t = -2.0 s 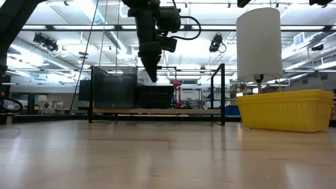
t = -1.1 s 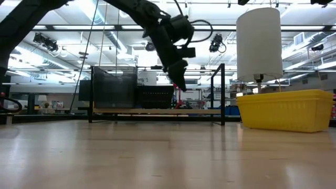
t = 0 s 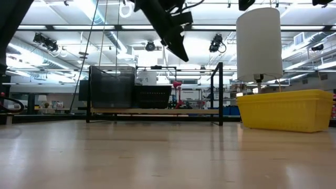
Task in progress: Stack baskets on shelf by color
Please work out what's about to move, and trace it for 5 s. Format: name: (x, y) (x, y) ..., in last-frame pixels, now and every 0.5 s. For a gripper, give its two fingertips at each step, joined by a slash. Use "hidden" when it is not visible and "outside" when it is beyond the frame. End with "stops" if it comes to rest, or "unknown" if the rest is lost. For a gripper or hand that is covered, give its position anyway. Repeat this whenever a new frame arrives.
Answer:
yellow plastic basket: (285, 110) (285, 110) (285, 110) (285, 110) (285, 110) (285, 110) (285, 110) (286, 110) (288, 108) (296, 111) (300, 111)
robot's left gripper: (186, 60)/(187, 60) (169, 62)/(169, 62) (155, 26)/(154, 25) outside (129, 2)/(128, 1) (118, 18)/(117, 18) (108, 20)/(108, 20) (100, 24)/(100, 24) (97, 36)/(97, 36) (95, 52)/(95, 52) (95, 51)/(95, 50)
robot's right gripper: outside outside (240, 22)/(237, 27) (258, 36)/(254, 40) (289, 65)/(280, 69) (329, 77)/(301, 83) outside/(312, 96) outside/(310, 111) outside/(318, 126) outside/(322, 127) (325, 127)/(324, 127)

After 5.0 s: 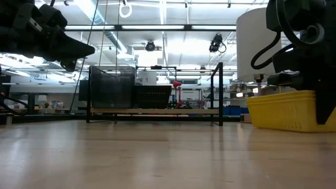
yellow plastic basket: (300, 111) (293, 104) (277, 95) (251, 92) (222, 88) (212, 82) (191, 66) (184, 64) (188, 73) (194, 83) (192, 88)
robot's right gripper: (325, 127)/(324, 127) (316, 115)/(315, 115) (293, 100)/(292, 100) (255, 96)/(254, 97) (219, 87)/(218, 88) (207, 83)/(207, 83) (177, 62)/(177, 63) (173, 67)/(173, 67) (178, 76)/(178, 76) (187, 86)/(187, 86) (180, 91)/(180, 91)

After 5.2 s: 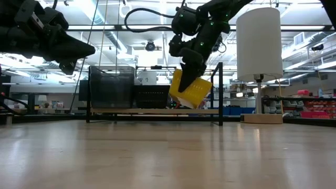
yellow plastic basket: (190, 89) (192, 89) (197, 91) (194, 96) stops
robot's right gripper: (179, 91)/(179, 91) (182, 92)/(182, 92) (188, 95)/(188, 95) (187, 95)/(189, 96) (184, 70)/(186, 71) (183, 33)/(184, 35) (190, 31)/(190, 34) (206, 35)/(207, 38) (221, 37)/(221, 41) (232, 44)/(231, 49) (236, 47)/(234, 51)

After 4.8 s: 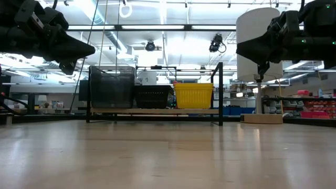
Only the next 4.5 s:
robot's left gripper: (96, 52)/(95, 51) (96, 52)/(95, 51) (96, 52)/(95, 50) (96, 52)/(95, 50) (92, 55)/(91, 54) (79, 55)/(78, 55) (74, 47)/(72, 46) stops

